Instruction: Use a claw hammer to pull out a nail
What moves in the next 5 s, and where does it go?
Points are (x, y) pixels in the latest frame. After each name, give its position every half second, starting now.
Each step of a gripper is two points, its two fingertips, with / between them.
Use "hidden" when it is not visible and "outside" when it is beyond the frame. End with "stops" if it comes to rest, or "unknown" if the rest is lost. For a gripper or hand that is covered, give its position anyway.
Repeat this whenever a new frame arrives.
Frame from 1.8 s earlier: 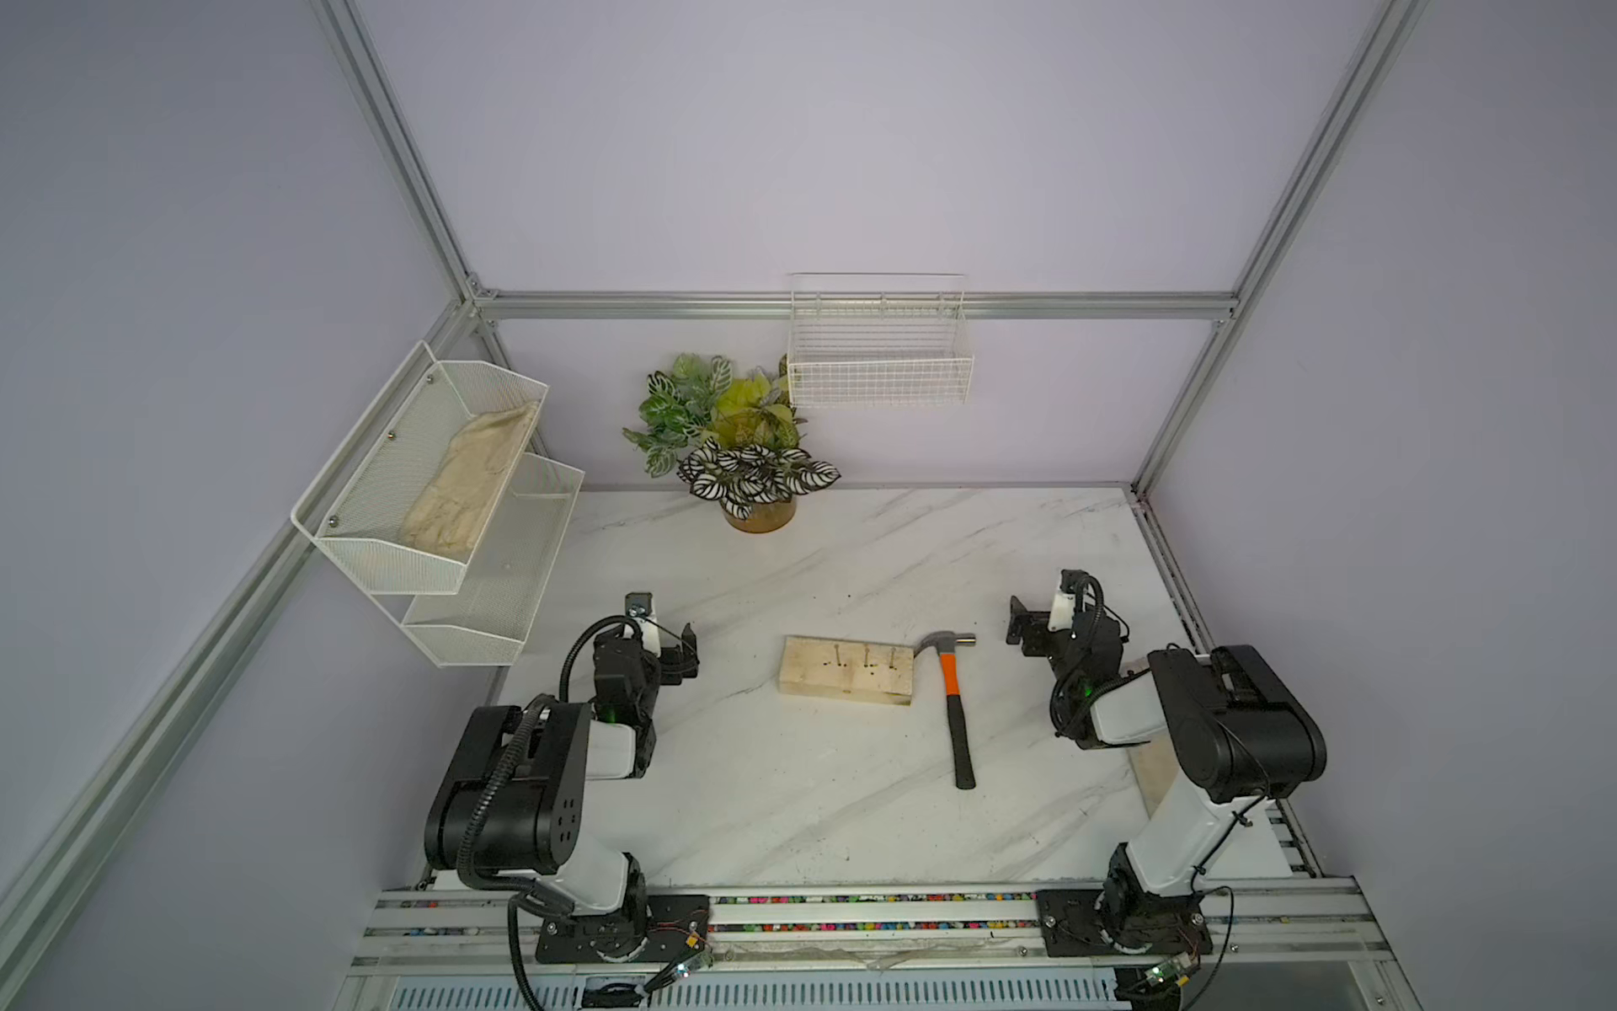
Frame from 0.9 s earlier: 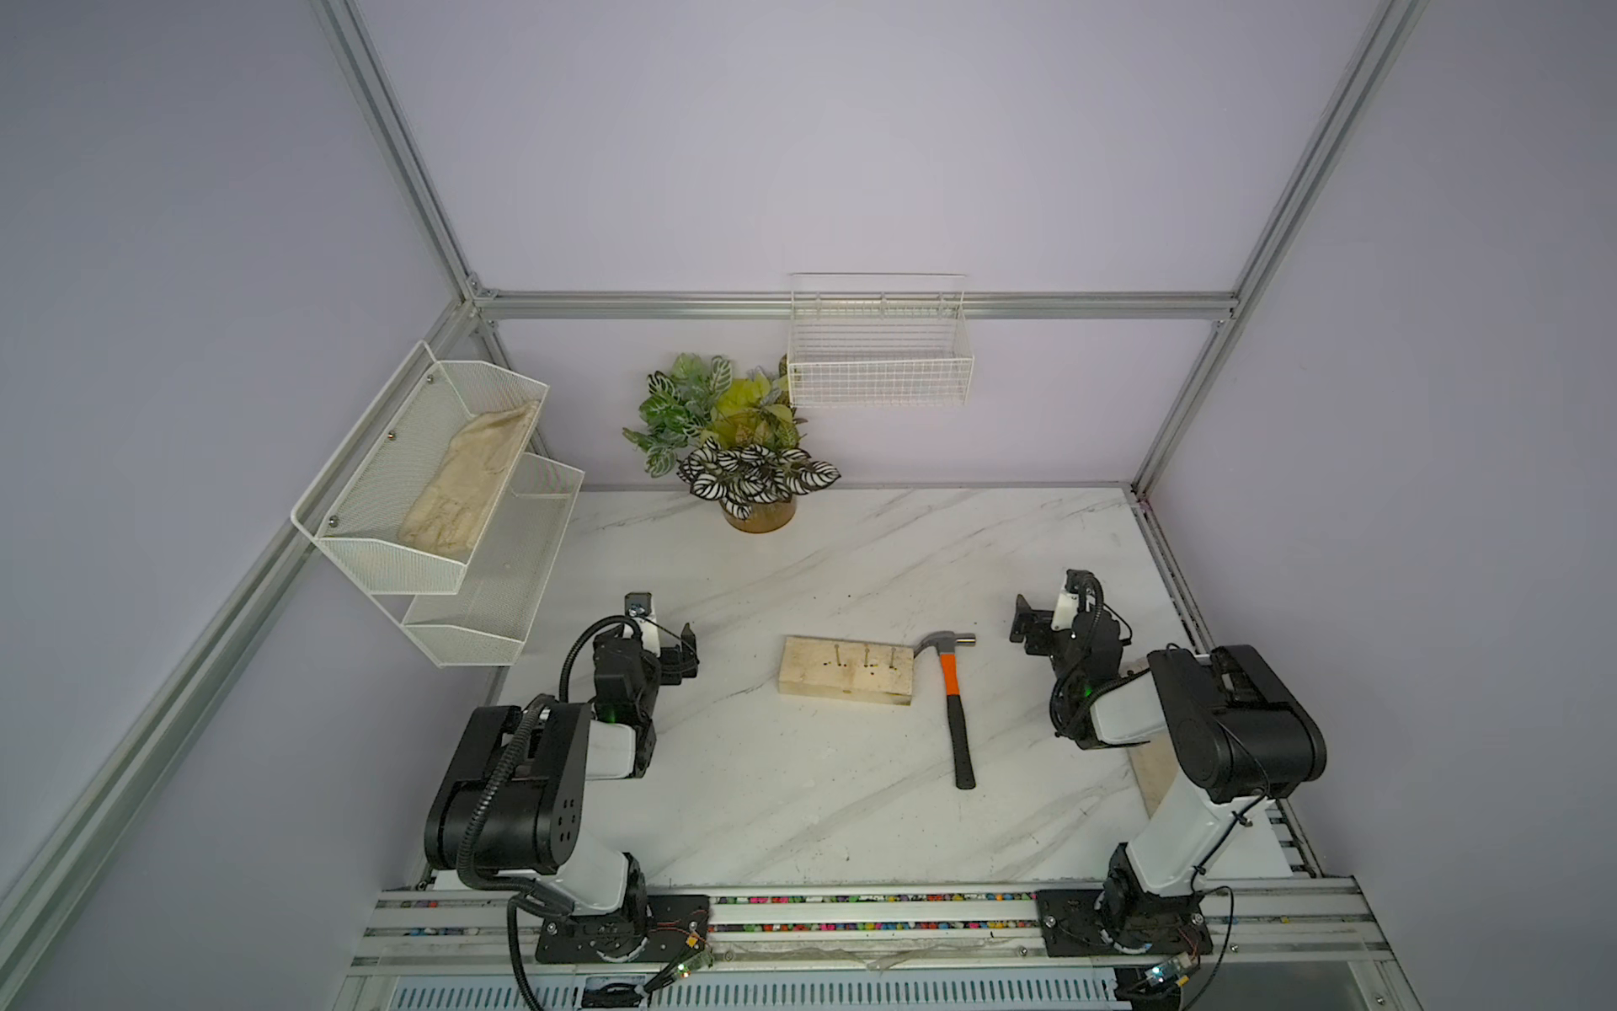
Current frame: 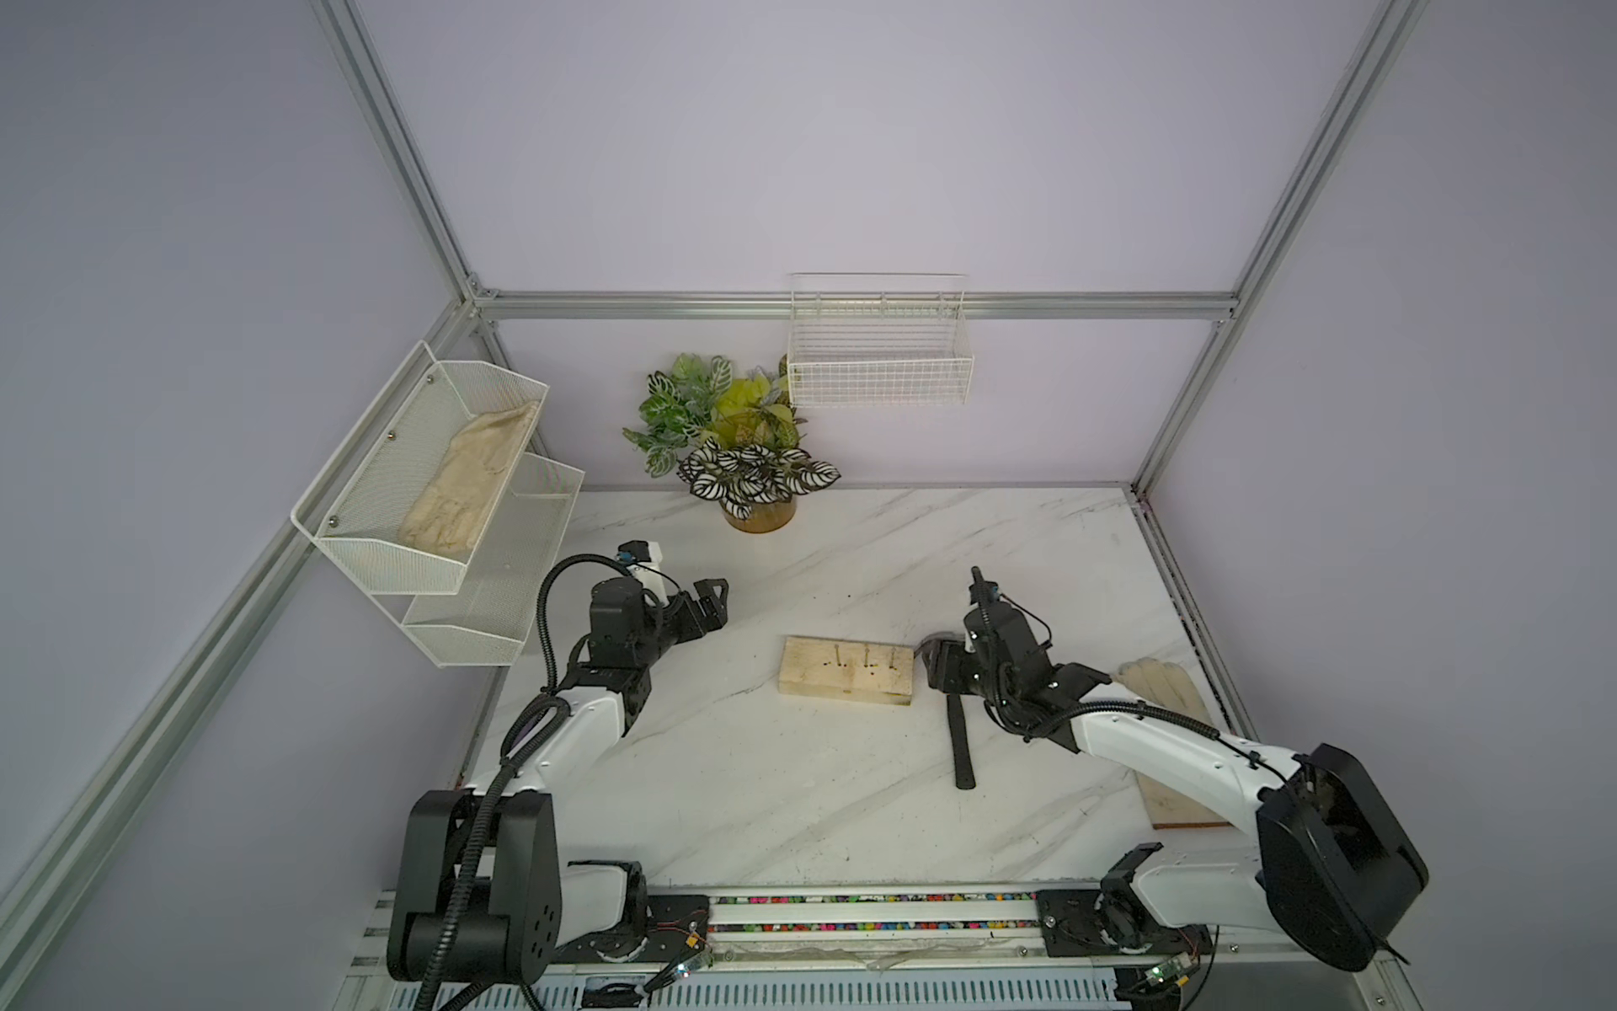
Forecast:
robot's left gripper: (674, 598)/(725, 583) (727, 588)/(781, 592) (780, 592)/(831, 609) (870, 606)/(920, 621) (902, 609)/(949, 630) (901, 627)/(922, 695) (919, 652)/(935, 722) (909, 656)/(928, 724) (894, 657)/(917, 724) (885, 655)/(909, 721) (905, 653)/(922, 723)
robot's right gripper: (927, 653)/(961, 655) (943, 721)/(974, 722) (947, 714)/(961, 714) (959, 711)/(974, 712) (963, 705)/(977, 706) (956, 692)/(970, 694) (955, 701)/(968, 703) (950, 714)/(963, 716) (939, 738)/(974, 741) (949, 765)/(955, 766) (958, 726)/(970, 727)

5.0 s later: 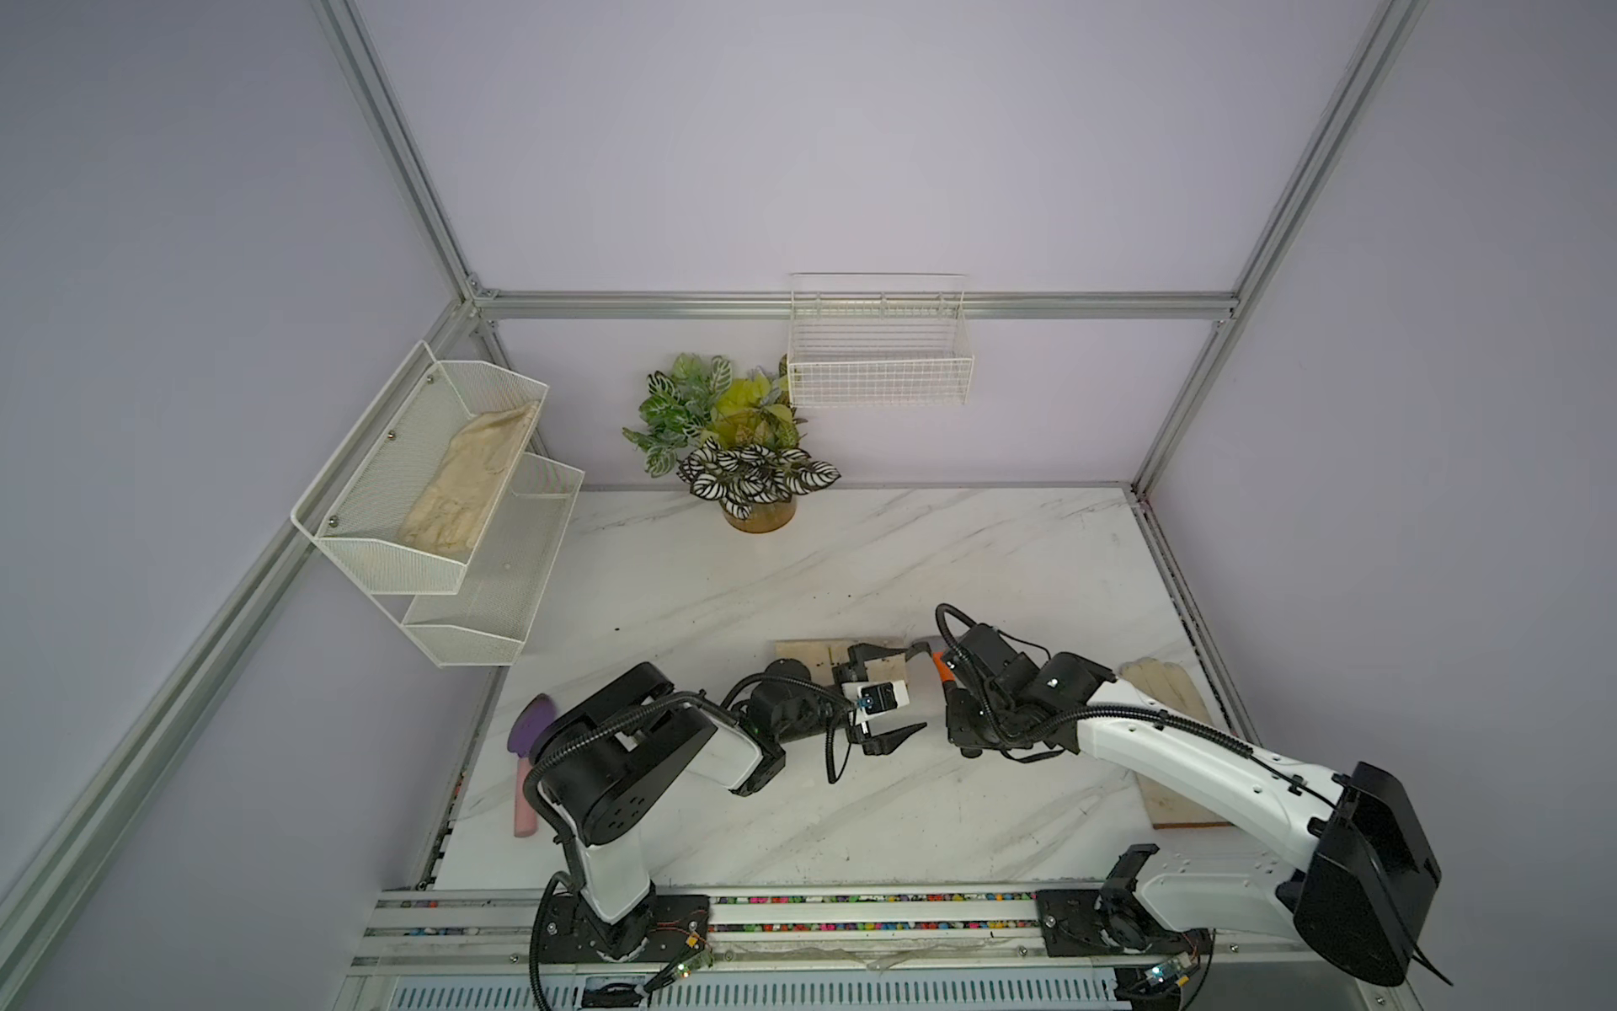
claw hammer with orange and black handle: (953, 693) (958, 685) (957, 678) (960, 672) (950, 656) (946, 644) (947, 644) (945, 649) (952, 650) (949, 640) (919, 611)
robot's left gripper: (907, 653)/(924, 723) (941, 664)/(949, 735) (972, 667)/(977, 713) (978, 665)/(982, 686) (967, 632)/(973, 649) (957, 618)/(963, 628) (960, 621)/(966, 629) (956, 616)/(972, 644) (940, 611)/(961, 654) (906, 617)/(931, 667) (748, 581)/(808, 583)
robot's right gripper: (960, 724)/(972, 725) (966, 711)/(977, 712) (964, 711)/(976, 712) (958, 684)/(992, 687) (964, 643)/(1002, 643) (942, 613)/(974, 609) (931, 597)/(960, 593) (937, 583)/(950, 582) (952, 586)/(966, 583) (952, 584)/(965, 580) (915, 542)/(931, 540)

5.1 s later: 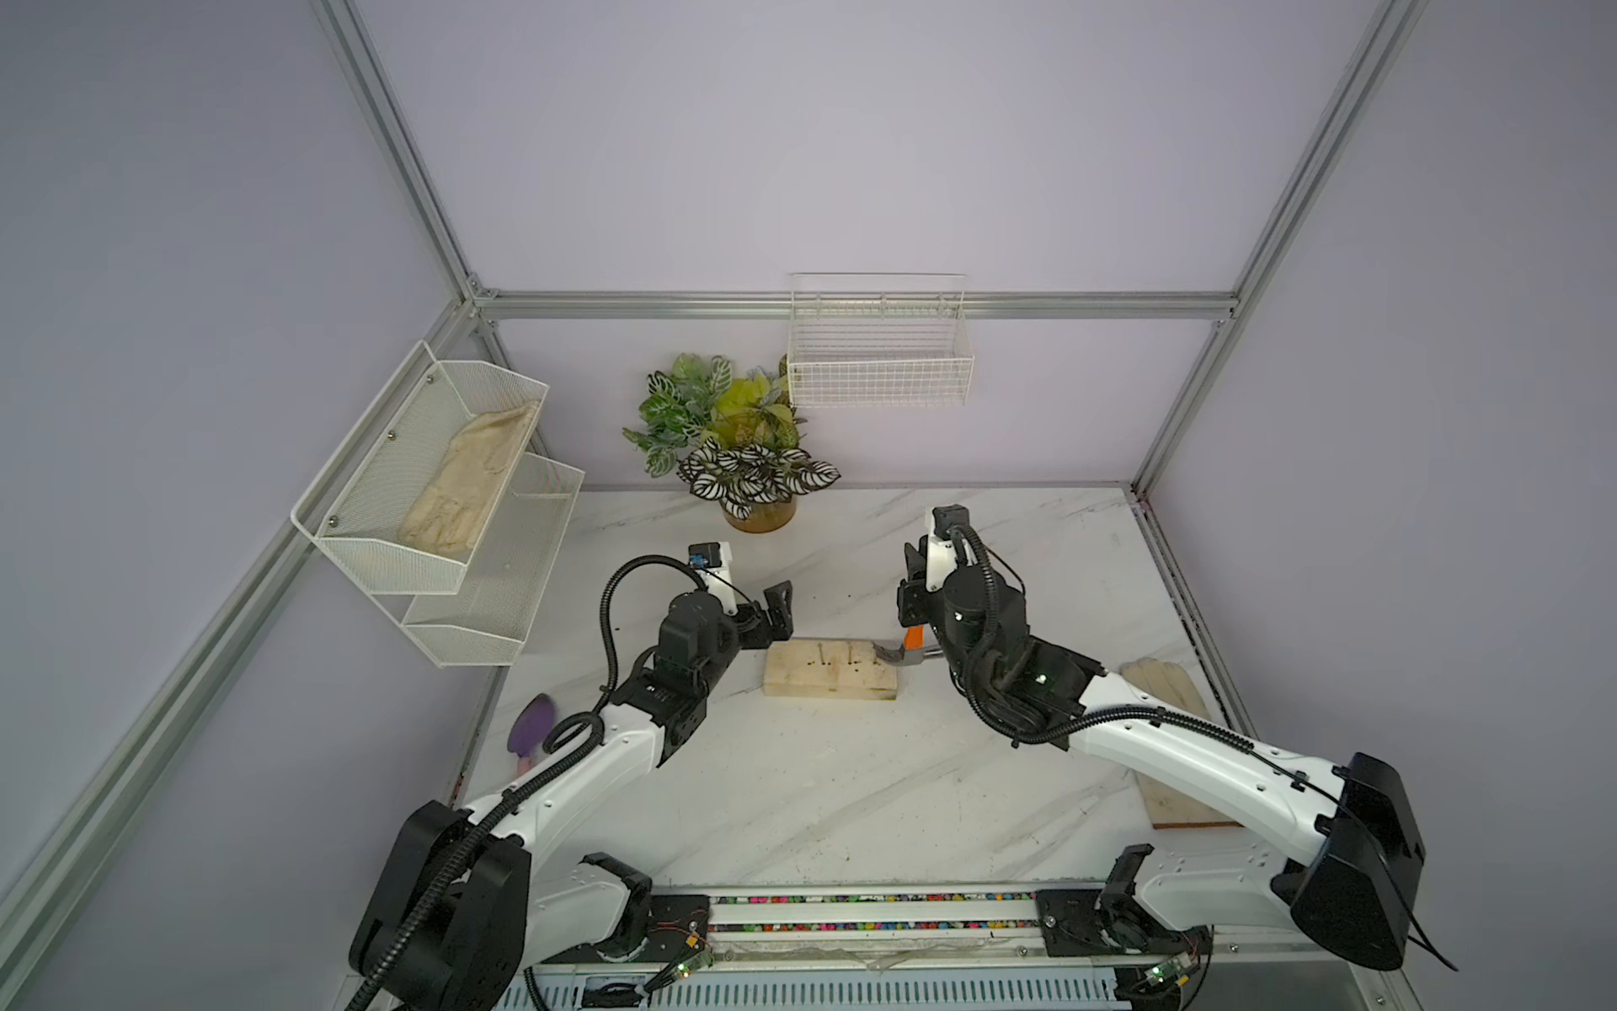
robot's left gripper: (730, 589)/(789, 585) (734, 636)/(780, 618) (756, 644)/(794, 627) (764, 648)/(798, 631) (769, 645)/(800, 628) (770, 646)/(801, 629) (771, 646)/(800, 630) (773, 647)/(801, 631) (770, 669)/(799, 653) stops
robot's right gripper: (910, 545)/(926, 542) (887, 561)/(903, 558) (887, 566)/(902, 562) (875, 564)/(890, 560) (872, 559)/(887, 555) (874, 557)/(888, 552) (870, 556)/(884, 552) (867, 547)/(881, 543) (913, 546)/(928, 546) stops

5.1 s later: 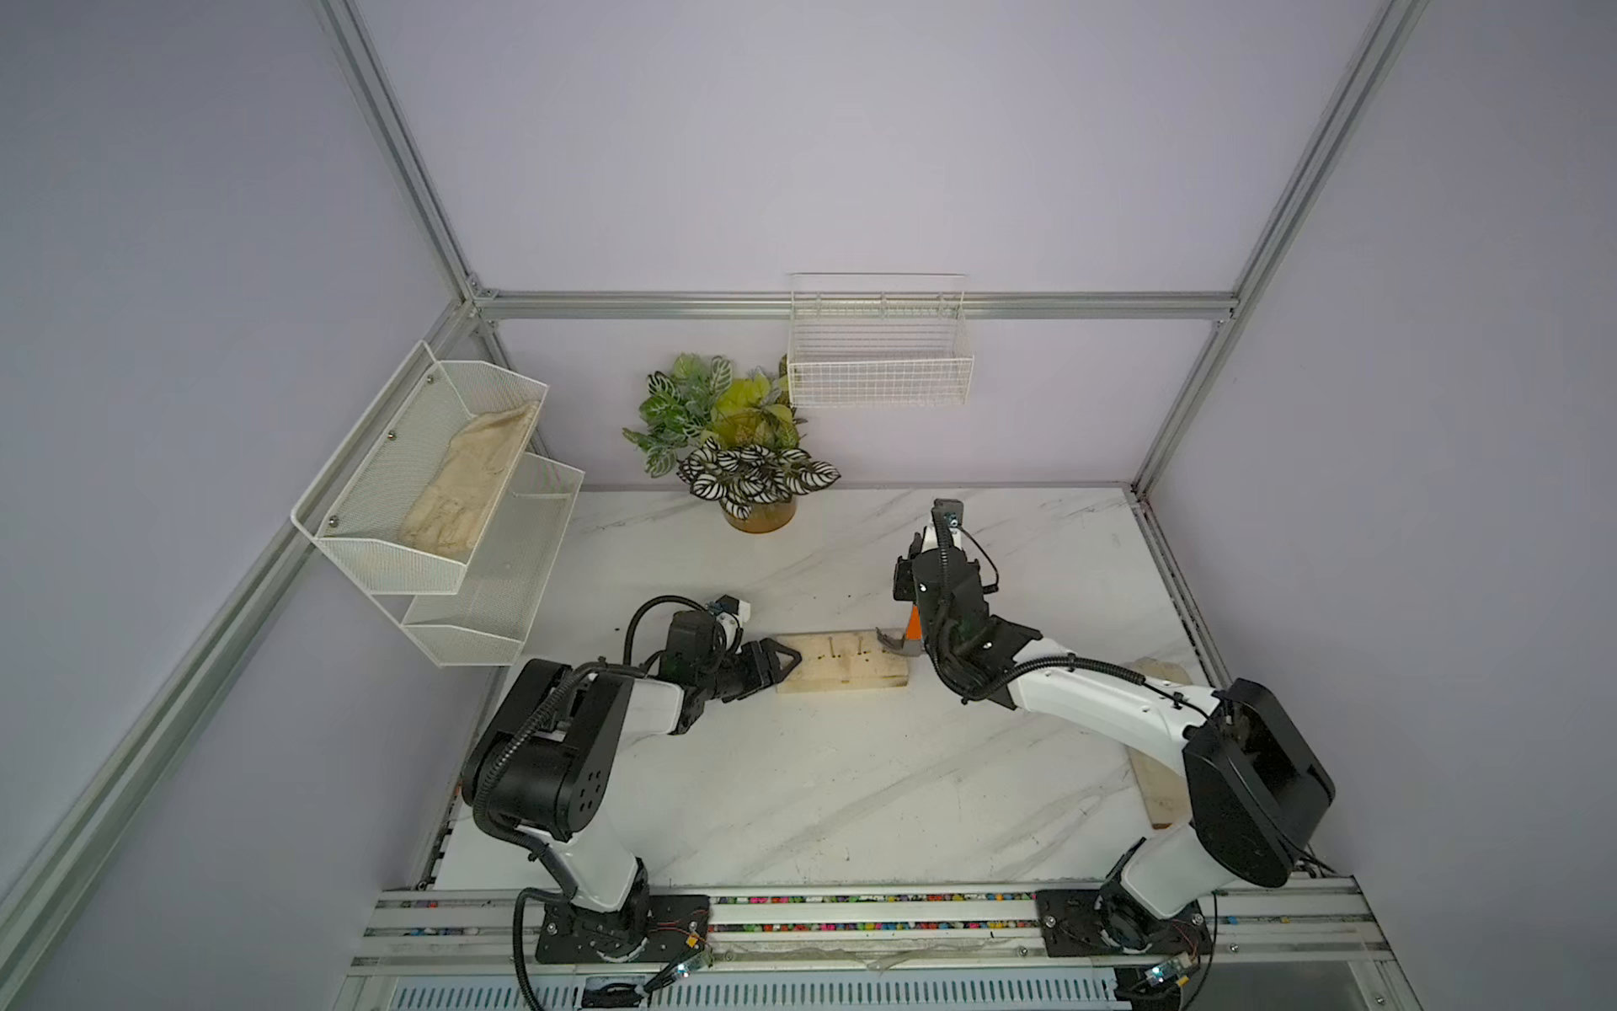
claw hammer with orange and black handle: (917, 602) (936, 602) (951, 607) (963, 617) (973, 624) (978, 627) (980, 634) (977, 625) (974, 602) (975, 579) (968, 587)
robot's left gripper: (778, 671)/(801, 659) (779, 669)/(802, 658) (779, 669)/(801, 658) (779, 667)/(800, 656) (779, 662)/(801, 652) (781, 661)/(802, 651) (781, 660)/(802, 651) (779, 661)/(806, 649) (775, 654)/(813, 642) (843, 637)/(879, 673) (875, 650)/(898, 680)
robot's right gripper: (916, 537)/(930, 537) (950, 537)/(963, 541) (978, 546)/(989, 551) (1001, 561)/(1010, 568) (1019, 574)/(1025, 582) (1030, 585)/(1034, 593) (1033, 593)/(1036, 601) (1022, 570)/(1027, 578) (1010, 532)/(1019, 538) (999, 494)/(1010, 499) (981, 506)/(991, 509)

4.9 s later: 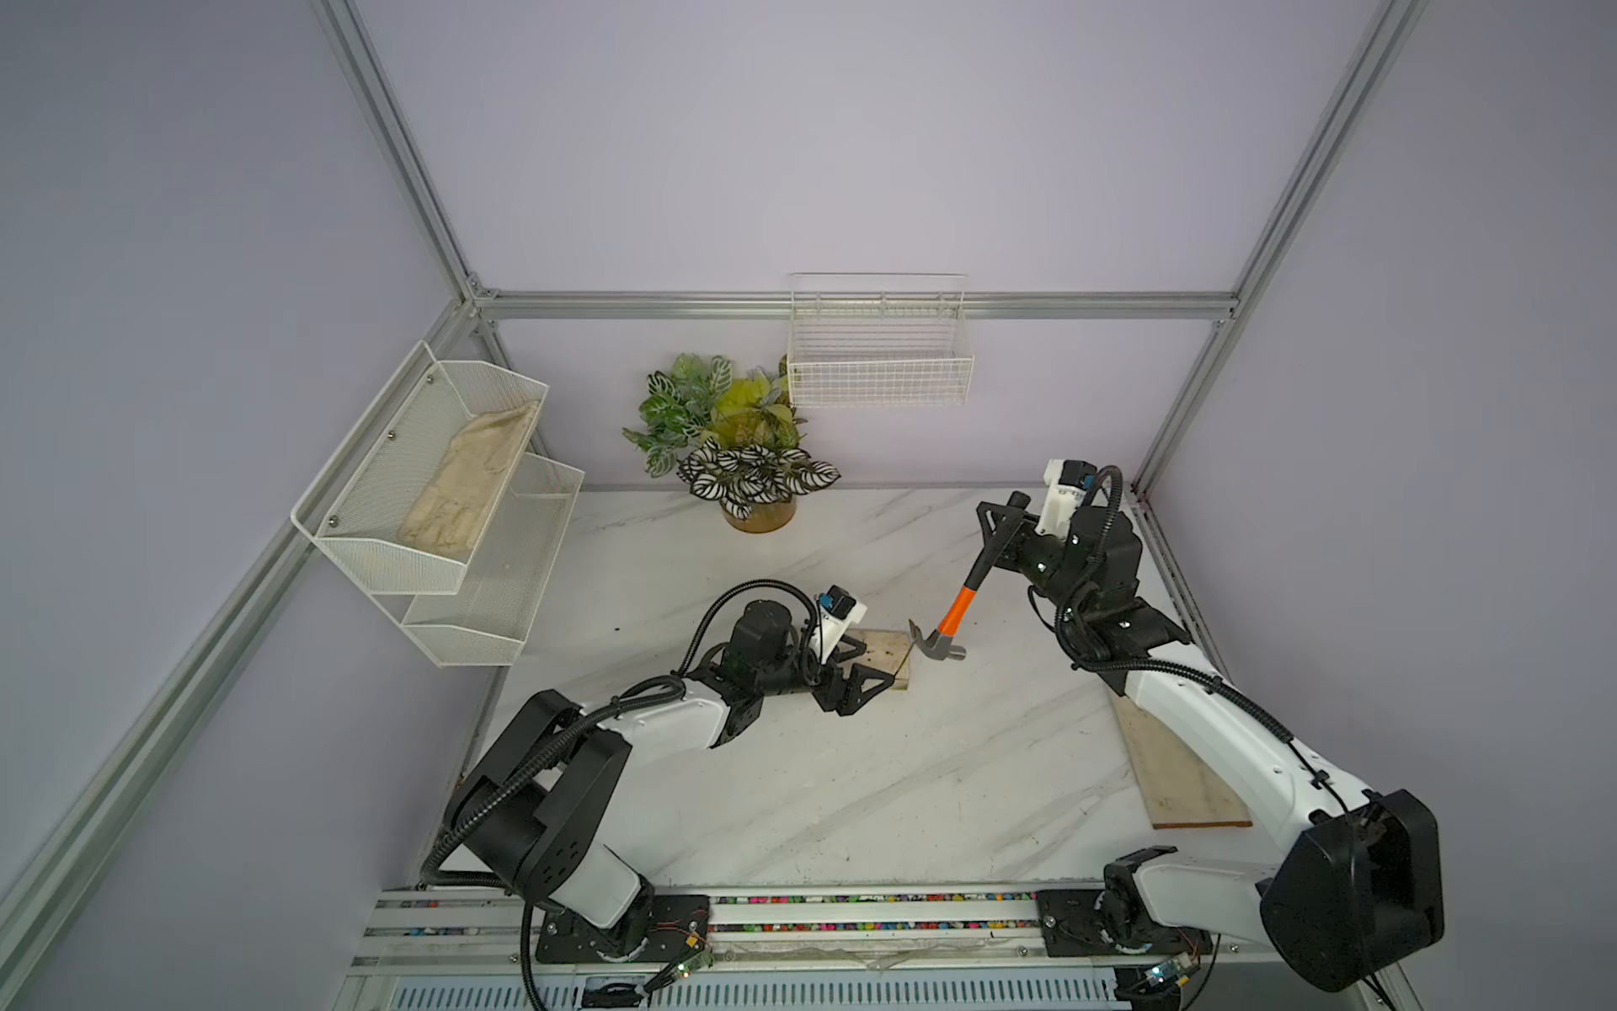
claw hammer with orange and black handle: (968, 586) (968, 589) (964, 600) (968, 604) (915, 599) (907, 604) (893, 608) hidden hidden (897, 607) (908, 603)
steel nail: (902, 657) (902, 657) (904, 657) (882, 622) (781, 629) (753, 677) stops
robot's left gripper: (867, 648)/(892, 679) (892, 656)/(904, 672) (901, 658)/(902, 659) (881, 627)/(881, 628) (781, 635)/(782, 635) (747, 672)/(755, 671) (740, 668)/(768, 667) (775, 660)/(799, 657) stops
robot's right gripper: (982, 505)/(993, 509) (979, 507)/(990, 510) (970, 532)/(981, 535) (976, 531)/(988, 534) (912, 522)/(927, 521) (894, 535)/(909, 532) (881, 539)/(895, 536) (863, 543)/(877, 539) (849, 540)/(863, 536) (883, 537)/(897, 537) (918, 532)/(932, 535)

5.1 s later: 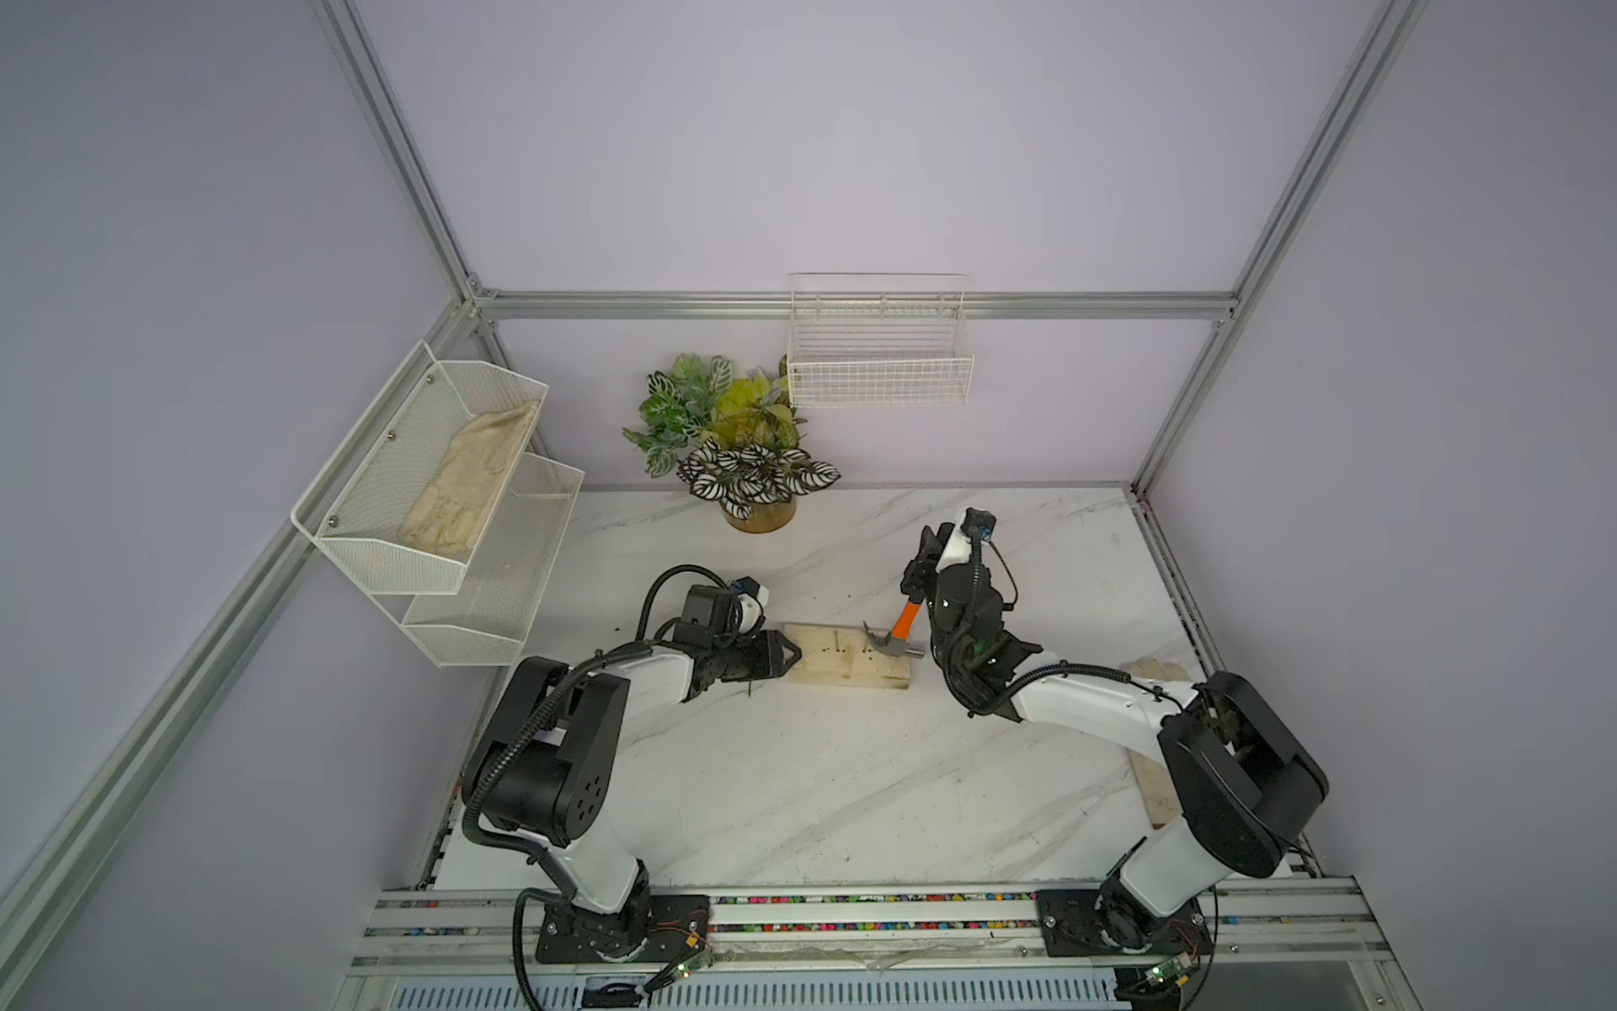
claw hammer with orange and black handle: (912, 602) (931, 607) (947, 620) (946, 635) (955, 609) (955, 576) (955, 576) (947, 581) (945, 577) (932, 590) (912, 612)
wooden block: (846, 655) (846, 655) (844, 658) (845, 668) (867, 673) stops
steel nail: (867, 639) (872, 642) (874, 654) (873, 682) (892, 667) (892, 631) (890, 638) (886, 646) (885, 640) (855, 629) (814, 617)
robot's left gripper: (782, 658)/(801, 655) (782, 659)/(799, 655) (781, 653)/(798, 650) (782, 651)/(798, 648) (802, 684)/(819, 681) (812, 659)/(833, 656) (867, 646)/(885, 659) (881, 644)/(890, 651) (886, 644)/(887, 645) (884, 635)/(885, 636) (809, 629)/(810, 629)
robot's right gripper: (923, 532)/(936, 535) (958, 537)/(970, 542) (986, 554)/(994, 561) (973, 560)/(981, 567) (972, 529)/(983, 534) (976, 503)/(988, 505) (970, 498)/(982, 500) (958, 505)/(969, 506) (956, 506)/(968, 507) (932, 523)/(943, 522) (898, 542)/(911, 539)

